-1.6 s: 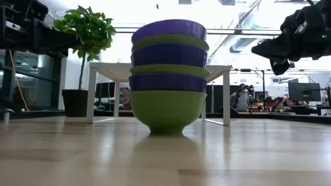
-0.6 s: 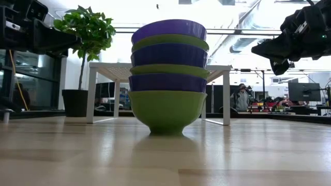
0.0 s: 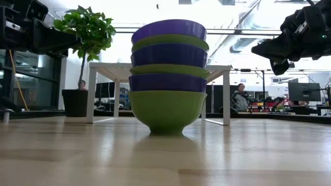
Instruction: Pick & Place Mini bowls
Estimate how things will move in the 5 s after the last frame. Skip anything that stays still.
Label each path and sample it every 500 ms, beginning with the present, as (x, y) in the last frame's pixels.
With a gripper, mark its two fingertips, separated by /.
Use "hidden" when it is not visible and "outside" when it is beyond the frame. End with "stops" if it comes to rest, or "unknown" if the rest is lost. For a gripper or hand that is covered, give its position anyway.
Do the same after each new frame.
right gripper: (252, 50)/(252, 51) (252, 50)/(252, 51) (252, 50)/(252, 51) (253, 49)/(252, 50) (253, 48)/(253, 49) (254, 46)/(254, 47) (251, 42)/(251, 43) (233, 31)/(232, 31) (215, 20)/(213, 19) (203, 13)/(198, 13) (201, 15)/(188, 16)

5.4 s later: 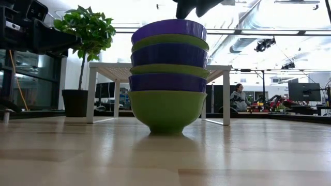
purple mini bowl: (169, 41) (169, 41) (169, 41) (168, 42) (170, 42) (171, 40) (170, 33) (170, 26) (166, 23) (157, 24) (146, 23)
right gripper: (199, 16)/(180, 19) (202, 29)/(185, 30) (202, 34)/(188, 34) (200, 36)/(194, 35) (199, 37)/(195, 36) (197, 34)/(194, 33) (194, 26)/(191, 25) (191, 18)/(188, 16) (183, 13)/(181, 12) (168, 13)/(166, 12) (152, 10)/(151, 9)

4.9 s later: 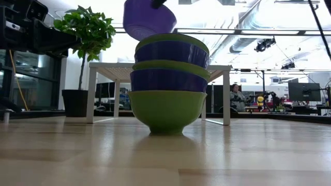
purple mini bowl: (149, 21) (136, 32) (136, 43) (136, 50) (137, 56) (137, 58) (137, 60) stops
right gripper: (155, 8)/(154, 7) (140, 21)/(139, 20) (144, 37)/(143, 35) (148, 44)/(146, 42) (151, 50)/(148, 49) (156, 53)/(148, 52) (159, 53)/(148, 52) (159, 52)/(149, 50) (164, 46)/(157, 46) (170, 36)/(166, 38) (176, 17)/(174, 16)

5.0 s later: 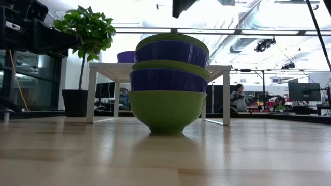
green mini bowl: (172, 55) (172, 55) (172, 55) (171, 55) (170, 56) (169, 56) (168, 54) (167, 50) (163, 38) (161, 14) (166, 8)
right gripper: (176, 17)/(174, 16) (173, 32)/(170, 34) (178, 34)/(172, 38) (180, 37)/(173, 41) (179, 39)/(174, 41) (177, 41)/(174, 42) (175, 38)/(173, 38) (173, 31)/(171, 31) (169, 14)/(168, 14) outside outside

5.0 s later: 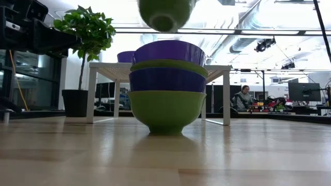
green mini bowl: (166, 8) (180, 23) (193, 48) (188, 54) (185, 58) stops
right gripper: outside (182, 7)/(180, 6) (191, 38)/(190, 37) (192, 46)/(190, 45) (192, 49)/(189, 48) (191, 40)/(189, 39) (192, 23)/(189, 22) (192, 5)/(190, 4) outside outside outside

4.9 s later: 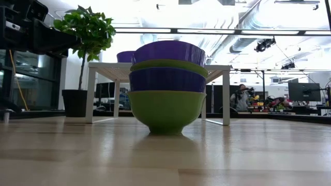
purple mini bowl: (169, 62) (169, 62) (169, 62) (169, 62) (169, 62) (170, 62) (170, 48) (165, 32) (160, 16) (152, 8) (141, 11)
right gripper: outside outside (174, 26)/(171, 24) (181, 44)/(175, 43) (177, 53)/(172, 51) (175, 55)/(172, 53) (173, 37)/(171, 35) outside outside outside (152, 5)/(150, 3)

